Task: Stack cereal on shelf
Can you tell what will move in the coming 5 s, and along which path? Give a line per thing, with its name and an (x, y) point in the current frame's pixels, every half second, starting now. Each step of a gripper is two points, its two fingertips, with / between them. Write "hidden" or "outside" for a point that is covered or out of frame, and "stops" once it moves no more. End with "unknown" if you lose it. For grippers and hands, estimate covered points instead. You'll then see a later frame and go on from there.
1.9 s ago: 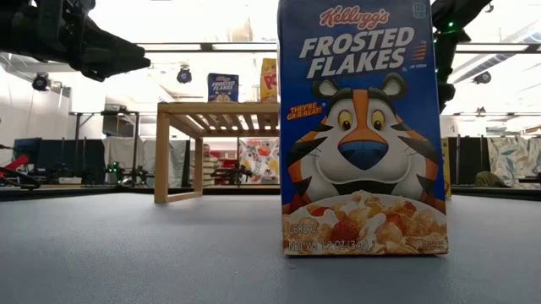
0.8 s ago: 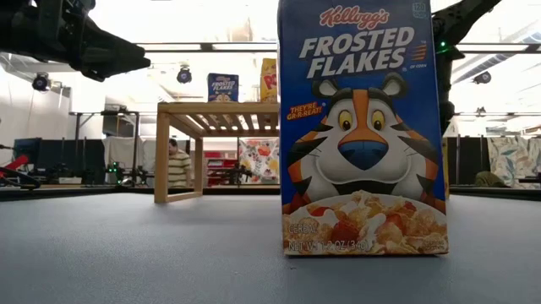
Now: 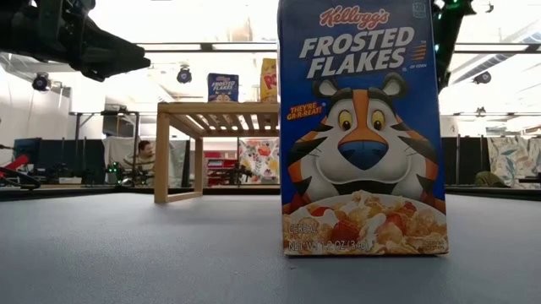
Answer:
robot's left gripper: (150, 64)/(144, 56) (150, 64)/(145, 56) (150, 64)/(144, 55) (150, 60)/(145, 50) outside outside outside outside outside outside outside
robot's right gripper: (413, 115)/(414, 115) (398, 60)/(400, 61) (385, 18)/(386, 22) outside outside outside outside outside outside outside outside

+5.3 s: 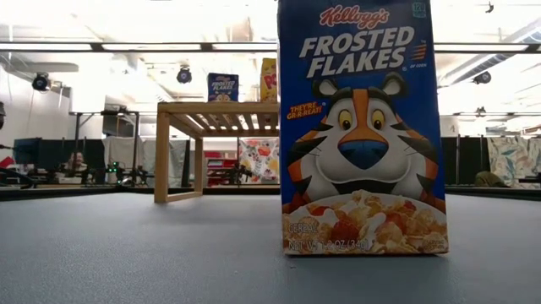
yellow Corn Pops cereal box: hidden (270, 0) (280, 39) (278, 53) (275, 63) (276, 70) stops
robot's left gripper: outside outside (278, 47)/(278, 40) (267, 55)/(268, 48) (266, 66)/(267, 59) (269, 79)/(271, 72) (269, 83)/(272, 75) (269, 85)/(273, 73) (265, 83)/(269, 70) (235, 78)/(237, 63) (212, 70)/(210, 53)

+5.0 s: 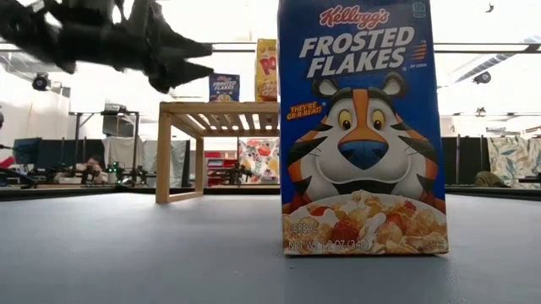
blue Frosted Flakes cereal box: (361, 121) (361, 121) (361, 121) (361, 121) (361, 121) (361, 121) (361, 121) (361, 121) (359, 123) (355, 124) (369, 86)
robot's left gripper: (212, 70)/(210, 53) (202, 24)/outside (192, 41)/(185, 7) (226, 6)/outside outside outside (298, 5)/outside (321, 71)/outside (316, 152)/(356, 102) (306, 156)/(327, 124) (328, 107)/(344, 71)

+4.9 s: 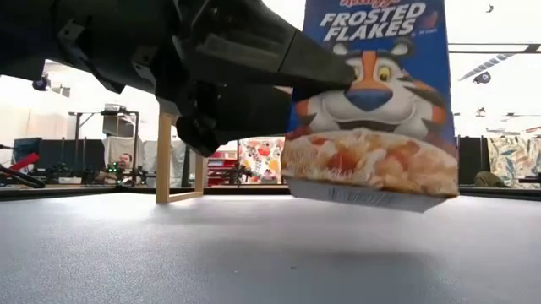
blue Frosted Flakes cereal box: (372, 95) (322, 39) (207, 24) (197, 35) (211, 61) (228, 79) (225, 80) stops
robot's left gripper: (327, 109)/(343, 74) (288, 42)/(294, 14) (192, 31)/(195, 18) (182, 43)/(187, 34) (202, 68)/(204, 60) (220, 90)/(222, 85) (214, 94)/(215, 90) (213, 93)/(214, 86) (206, 93)/(208, 85) (175, 76)/(176, 65) (162, 52)/(157, 34)

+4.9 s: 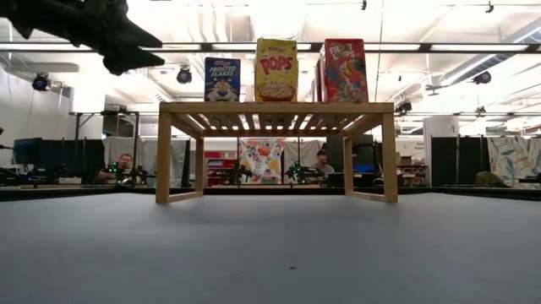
robot's left gripper: (163, 63)/(161, 48) (166, 40)/(159, 21) (188, 24)/(182, 3) (205, 9)/outside (213, 14)/outside (213, 17)/outside stops
robot's right gripper: outside outside outside/(515, 11) outside outside outside outside outside outside outside outside

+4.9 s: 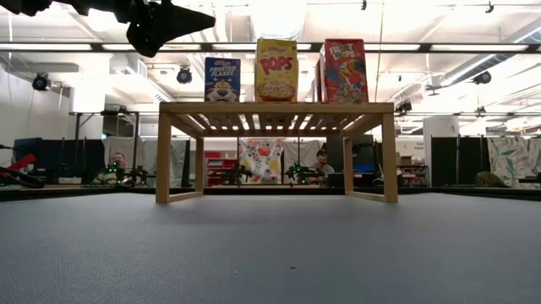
robot's left gripper: (213, 19)/outside (213, 21)/outside (218, 26)/outside outside (217, 37)/(215, 1) (225, 33)/outside (224, 29)/outside (224, 27)/outside stops

